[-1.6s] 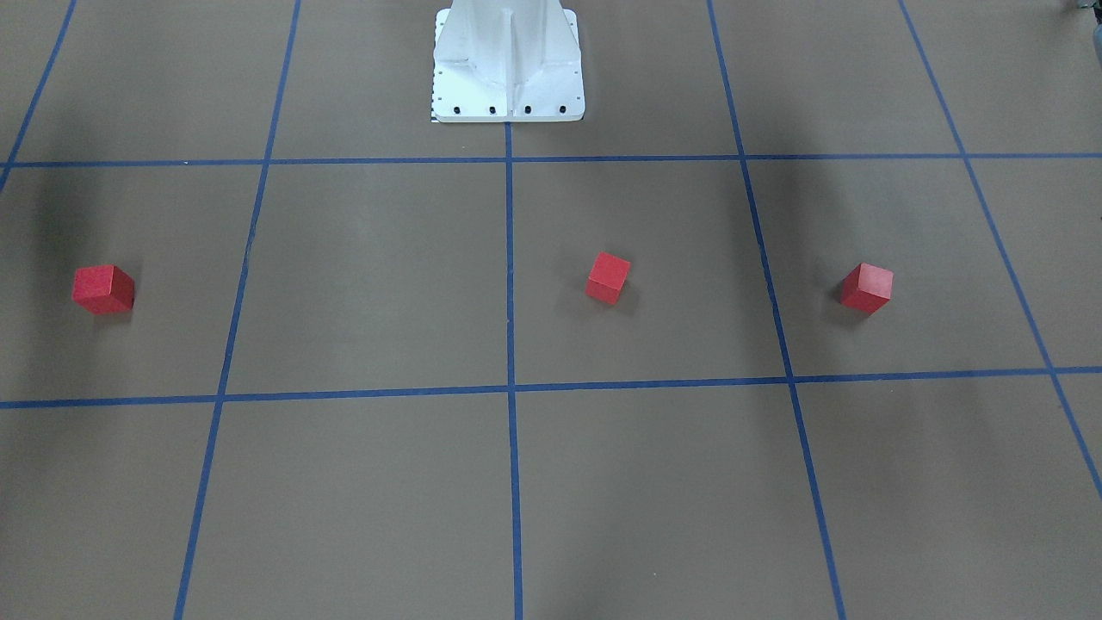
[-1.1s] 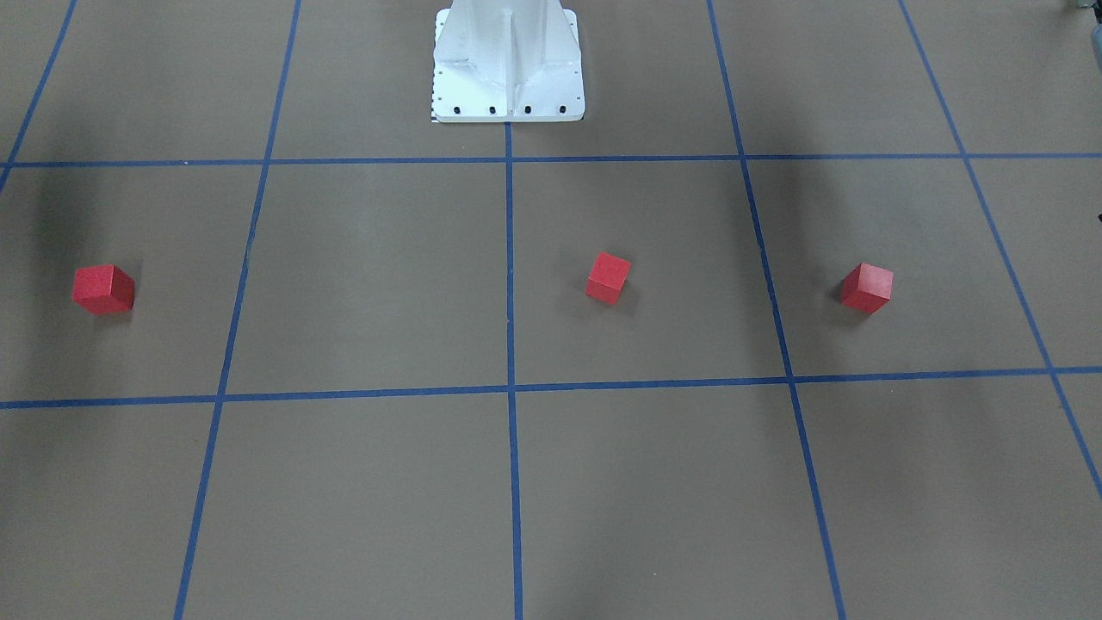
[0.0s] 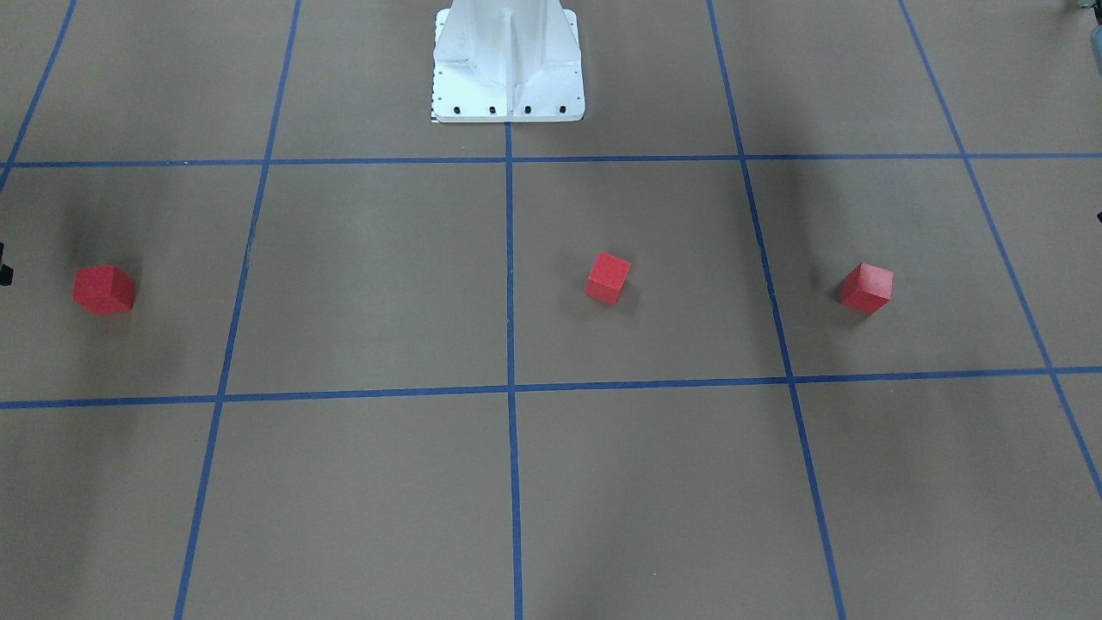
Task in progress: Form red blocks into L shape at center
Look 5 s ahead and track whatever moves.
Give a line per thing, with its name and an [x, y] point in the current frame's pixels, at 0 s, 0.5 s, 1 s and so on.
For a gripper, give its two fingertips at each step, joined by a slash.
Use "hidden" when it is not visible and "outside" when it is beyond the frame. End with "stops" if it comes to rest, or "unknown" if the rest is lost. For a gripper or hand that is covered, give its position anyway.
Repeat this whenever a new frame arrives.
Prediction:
red cube: [103, 289] [103, 289] [103, 289] [103, 289] [103, 289] [103, 289] [122, 293] [143, 298] [266, 288] [389, 278] [506, 268]
robot's right gripper: [11, 278]/outside [76, 278]/[1, 290] [110, 276]/[41, 292] [119, 277]/[52, 292] [122, 279]/[54, 294] [129, 278]/[63, 293] [128, 284]/[76, 295] [171, 293]/[132, 302] [335, 287]/[296, 292] [479, 264]/[442, 265] [524, 268]/[489, 267]

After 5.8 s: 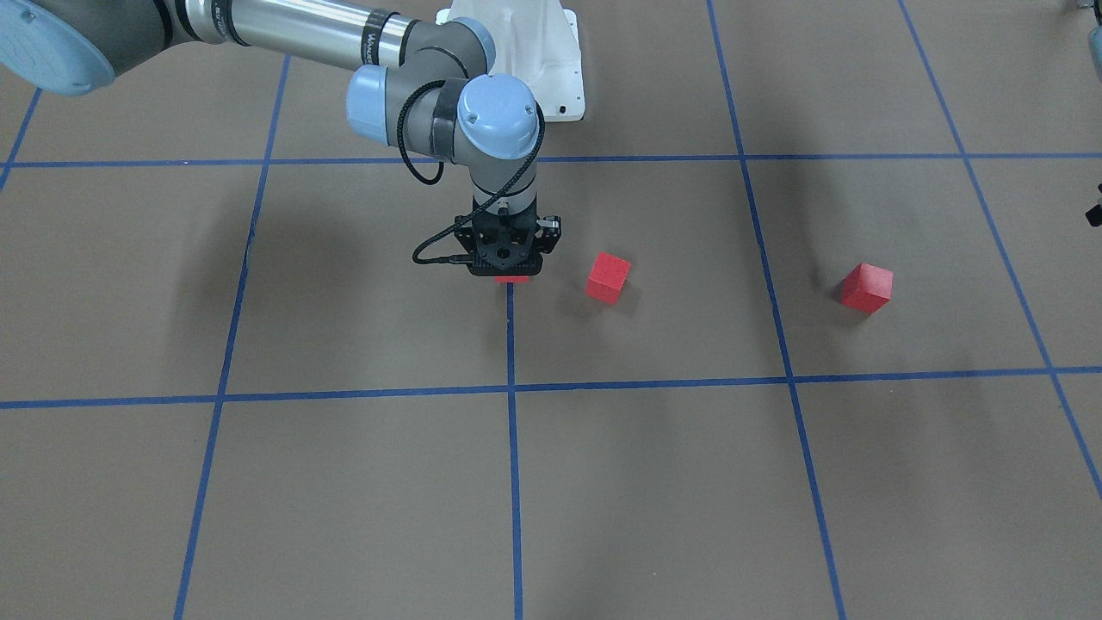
robot's left gripper: outside/[1093, 221] outside/[1093, 221] outside/[1093, 221] outside/[1093, 220] outside/[1091, 222] [1049, 251]/[992, 240] [878, 273]/[825, 250] [723, 272]/[670, 243] [649, 271]/[595, 241] [633, 287]/[580, 259] [638, 289]/[584, 266]
robot's right gripper: [529, 261]/[494, 261] [527, 263]/[493, 263] [528, 265]/[494, 265] [529, 266]/[495, 266] [542, 261]/[487, 262] [484, 265]/[419, 267] [333, 275]/[266, 282] [234, 293]/[163, 303] [181, 312]/[109, 323] [157, 323]/[85, 333] [156, 325]/[83, 335]

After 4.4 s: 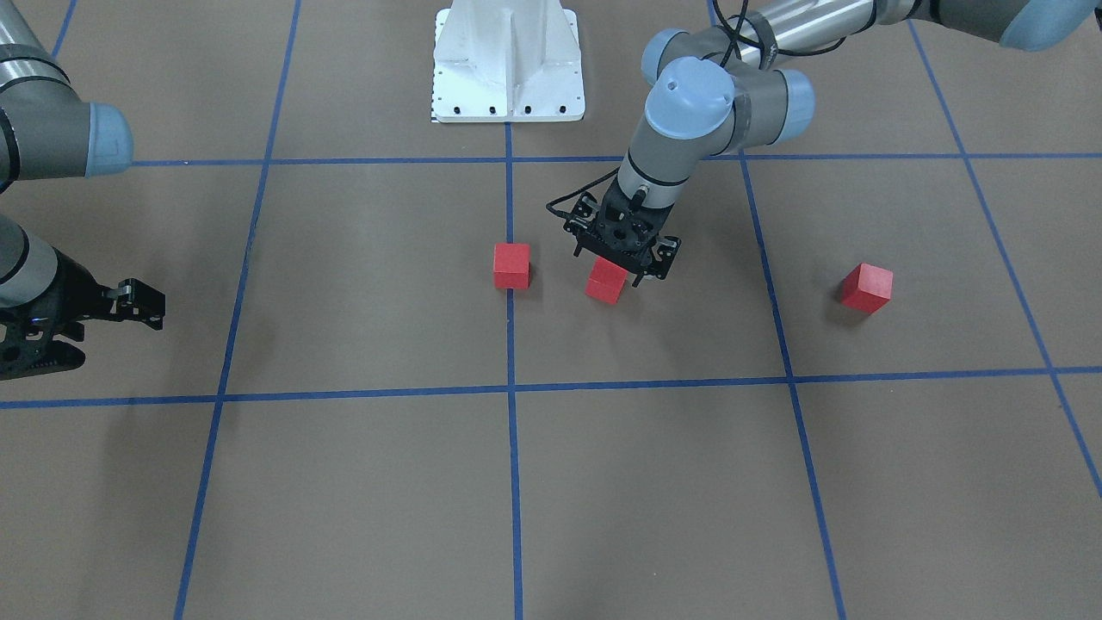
red cube: [608, 277] [608, 277] [608, 277] [608, 278] [607, 278] [596, 285] [572, 300] [548, 315] hidden hidden hidden
robot's left gripper: [633, 285]/[579, 257] [639, 290]/[584, 265] [631, 290]/[576, 269] [631, 292]/[577, 272] [627, 294]/[582, 277] [621, 294]/[588, 282] [599, 303]/[565, 295] [563, 326]/[527, 321] [540, 327]/[504, 325] [537, 319]/[501, 318] [535, 313]/[500, 313]

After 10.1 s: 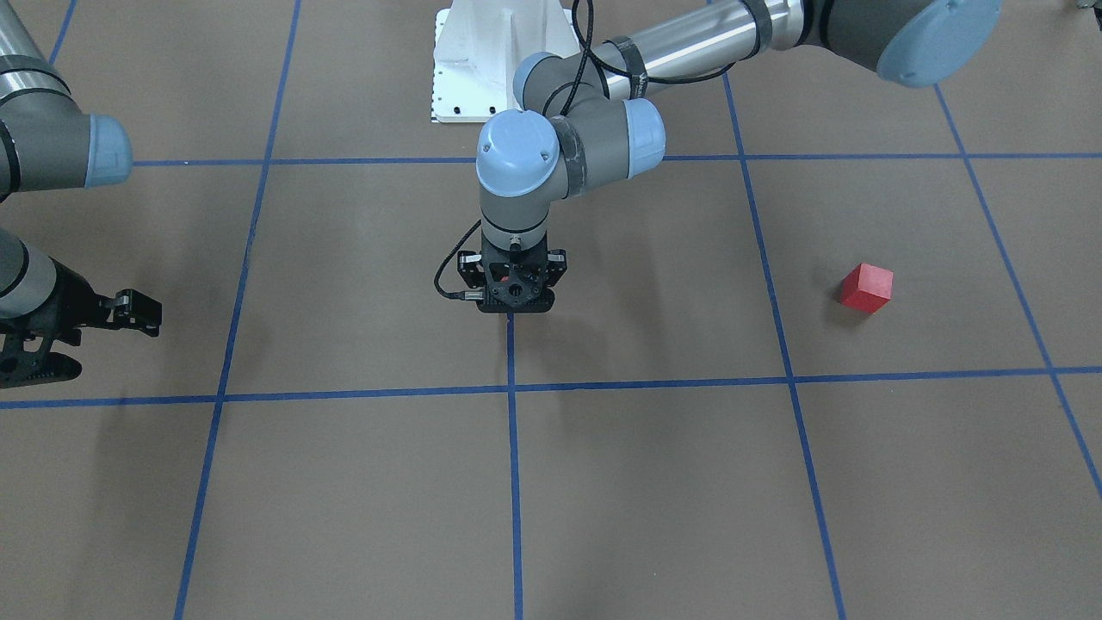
robot's left gripper: [527, 299]/[492, 299] [528, 296]/[493, 296] [534, 294]/[500, 294] [533, 292]/[499, 292] [532, 291]/[498, 291] [531, 289]/[497, 289] [531, 286]/[493, 286] [539, 282]/[480, 281] [555, 275]/[493, 273] [657, 251]/[598, 245] [779, 254]/[719, 240]

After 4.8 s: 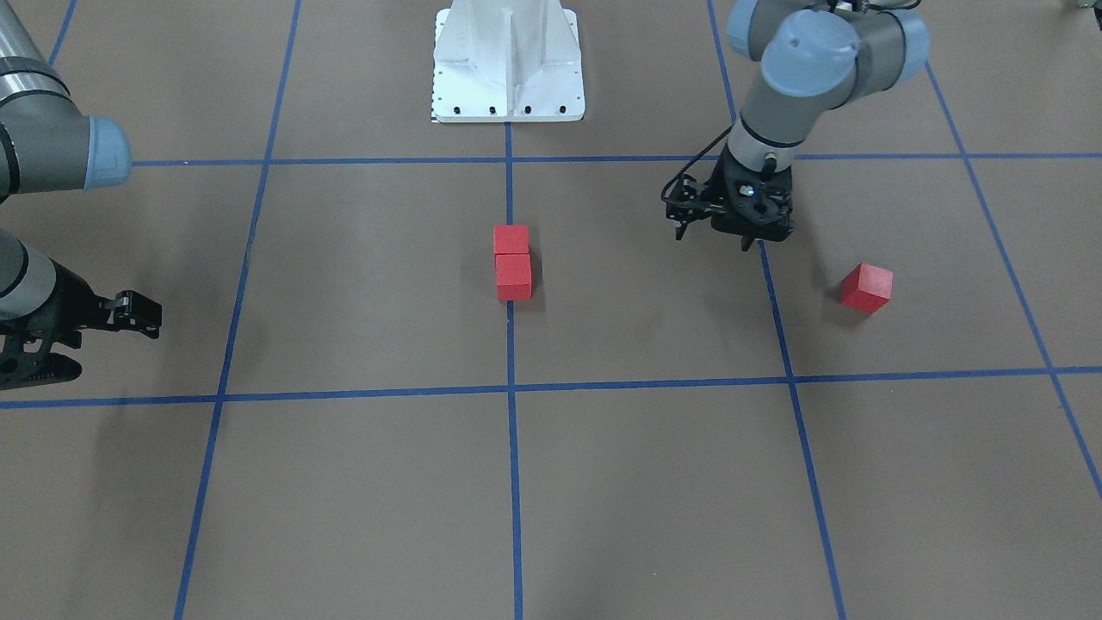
robot's left gripper: [743, 250]/[683, 239] [857, 258]/[797, 239] [911, 271]/[850, 253] [913, 292]/[853, 276] [909, 305]/[850, 290] [905, 307]/[849, 294] [895, 308]/[852, 299] [900, 307]/[849, 297] [893, 302]/[844, 292] [886, 297]/[843, 289] [875, 294]/[843, 288]

